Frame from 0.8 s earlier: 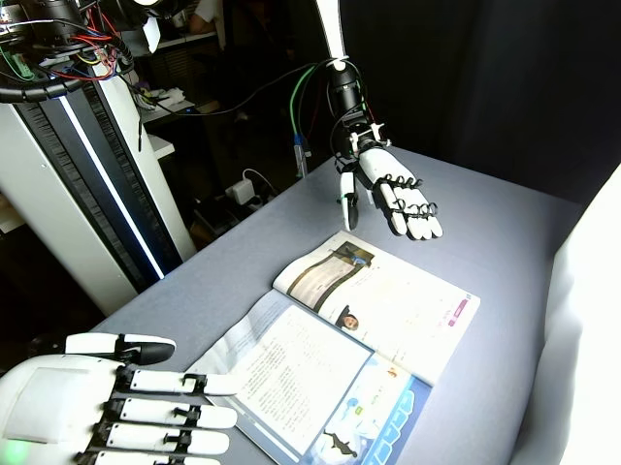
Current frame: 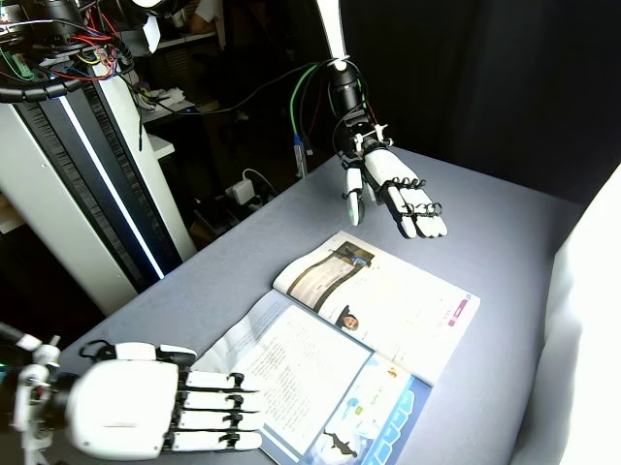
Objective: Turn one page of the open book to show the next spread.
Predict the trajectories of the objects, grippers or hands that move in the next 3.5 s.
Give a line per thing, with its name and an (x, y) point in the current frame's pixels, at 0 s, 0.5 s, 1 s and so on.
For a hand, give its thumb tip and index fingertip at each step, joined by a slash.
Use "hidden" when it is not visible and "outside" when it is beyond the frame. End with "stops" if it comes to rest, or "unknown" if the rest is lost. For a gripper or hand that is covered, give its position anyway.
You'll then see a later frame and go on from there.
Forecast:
printed book page: (310, 386) (324, 377) (343, 357) (369, 308) (376, 296) (374, 294) (373, 300) (373, 304)
left robot hand: (195, 357)/(263, 384) (219, 348)/(282, 373) (244, 335)/(310, 356) (290, 275)/(350, 279) (278, 182)/(333, 159) (256, 165)/(307, 134) (227, 216)/(293, 197) (196, 287)/(268, 304)
right robot hand: (355, 224)/(411, 236) (352, 223)/(407, 238) (349, 225)/(402, 242) (353, 229)/(397, 249) (351, 222)/(403, 245) (353, 218)/(403, 242) (358, 212)/(412, 225) (358, 202)/(422, 201)

